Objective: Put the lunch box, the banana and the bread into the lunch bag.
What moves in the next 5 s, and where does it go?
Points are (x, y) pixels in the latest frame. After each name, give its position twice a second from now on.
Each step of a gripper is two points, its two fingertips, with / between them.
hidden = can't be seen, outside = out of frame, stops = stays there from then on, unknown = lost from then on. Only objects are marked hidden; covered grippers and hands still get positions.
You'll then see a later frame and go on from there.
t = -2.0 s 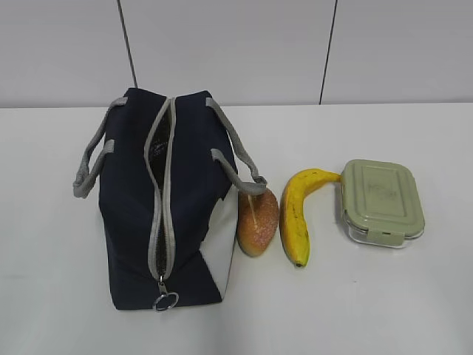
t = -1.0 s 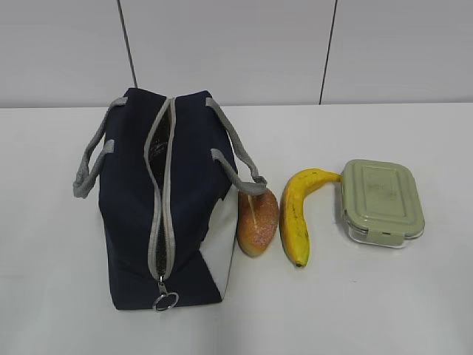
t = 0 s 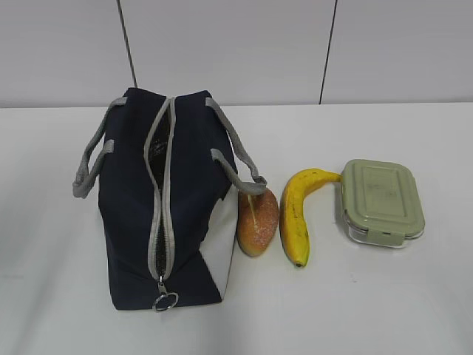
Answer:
robot's left gripper: outside outside (53, 110)/(87, 102) (103, 127)/(135, 121) (106, 141)/(137, 137) (115, 137)/(115, 137) stops
robot's right gripper: outside outside outside outside outside outside outside outside outside (441, 214)/outside (413, 179)/(445, 193)

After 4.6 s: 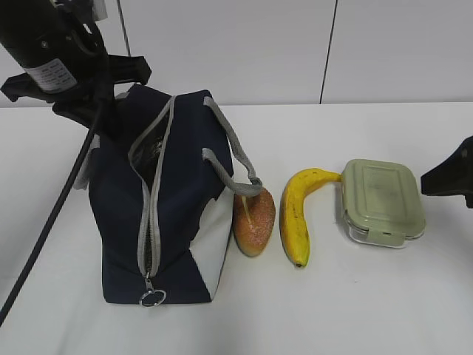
green-lidded lunch box: (382, 203) (382, 203) (382, 203) (382, 203) (382, 203) (378, 198) (371, 190) (364, 182) (338, 118) (264, 86) (222, 69)
robot's right gripper: (427, 190)/(466, 199) (410, 180)/(439, 194) (417, 179)/(445, 196) (407, 179)/(434, 197) (398, 198)/(423, 216) (386, 191)/(408, 209) (382, 195)/(401, 214) (380, 188)/(393, 203) (366, 113)/(373, 131) (285, 75)/(293, 97) (237, 53)/(249, 79)

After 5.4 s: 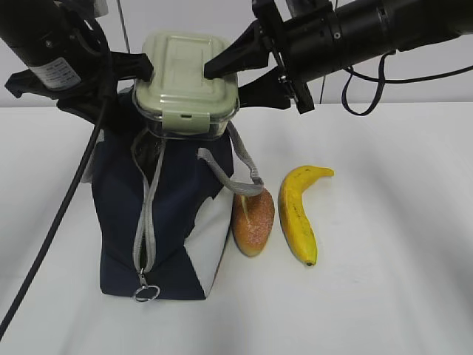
navy lunch bag: (161, 192) (168, 194) (170, 194) (172, 195) (169, 193) (164, 192) (162, 192) (161, 192) (157, 190) (173, 185) (170, 185)
green-lidded lunch box: (187, 85) (213, 134) (191, 155) (180, 182) (171, 181) (166, 176) (167, 180) (167, 184) (162, 196) (175, 196) (176, 197)
bread roll: (253, 221) (263, 222) (264, 222) (265, 221) (262, 222) (259, 220) (259, 221) (258, 221) (249, 219) (264, 218) (266, 218)
robot's left gripper: (121, 129)/(121, 129) (124, 126)/(124, 126) (129, 124)/(129, 124) (130, 123)/(130, 123) (131, 123)/(131, 123) (131, 122)/(131, 122) (131, 122)/(131, 122) (131, 123)/(131, 123) (127, 127)/(127, 127) (114, 134)/(114, 134) (114, 134)/(114, 134)
robot's right gripper: (210, 71)/(225, 96) (231, 120)/(250, 137) (198, 142)/(221, 156) (193, 171)/(215, 184) (180, 172)/(199, 188) (175, 164)/(191, 182) (166, 162)/(190, 188) (175, 155)/(195, 181) (199, 114)/(222, 135) (243, 83)/(271, 96) (228, 64)/(249, 82)

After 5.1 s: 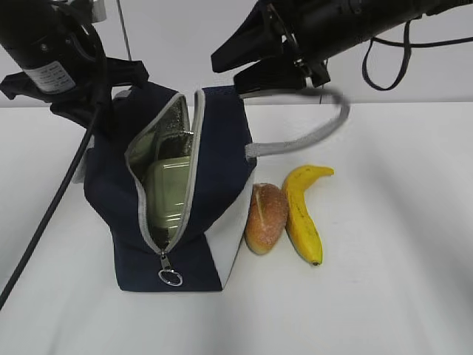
robot's right gripper: (219, 63)/(238, 82) (207, 19)/(220, 46) (280, 81)/(302, 92) (317, 170)/(342, 175) (315, 162)/(339, 168) (301, 177)/(334, 185) (278, 169)/(308, 181) (278, 180)/(309, 191) (276, 186)/(303, 194) (277, 189)/(304, 196) (282, 203)/(300, 207)

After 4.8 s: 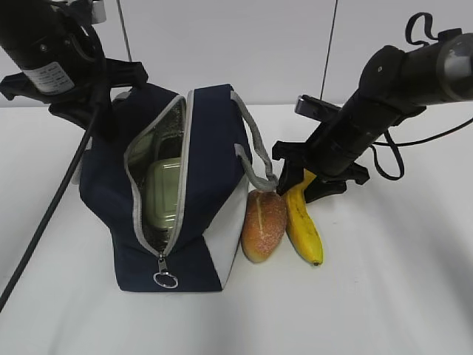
yellow banana: (302, 212) (306, 208) (335, 91) (244, 52) (190, 52) (164, 70) (168, 102) (186, 133) (186, 138) (174, 183) (169, 184)
robot's right gripper: (279, 193)/(303, 199) (286, 196)/(303, 199) (317, 75)/(336, 74) (226, 13)/(242, 27) outside/(174, 16) (149, 34)/(167, 50) (158, 83)/(176, 94) (176, 117)/(194, 124) (175, 120)/(194, 128) (165, 115)/(202, 132) (186, 60)/(224, 77)

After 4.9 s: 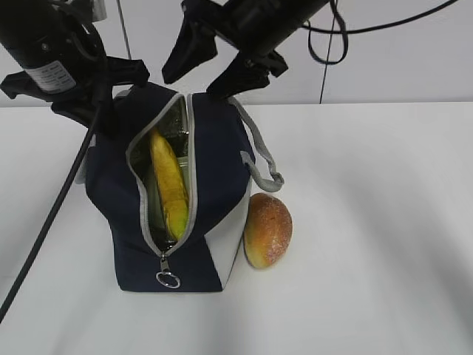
bread roll: (268, 230) (268, 230) (268, 230) (268, 230) (268, 230) (267, 230) (266, 232) (287, 223) (327, 179) (288, 118) (207, 97)
robot's right gripper: (174, 75)/(210, 94) (232, 63)/(273, 72) (282, 123)/(326, 127) (299, 202)/(342, 207) (278, 222)/(319, 227) (259, 225)/(299, 232) (248, 223)/(286, 231) (261, 229)/(289, 232) (333, 180)/(362, 183) (277, 93)/(302, 112) (189, 90)/(215, 114)

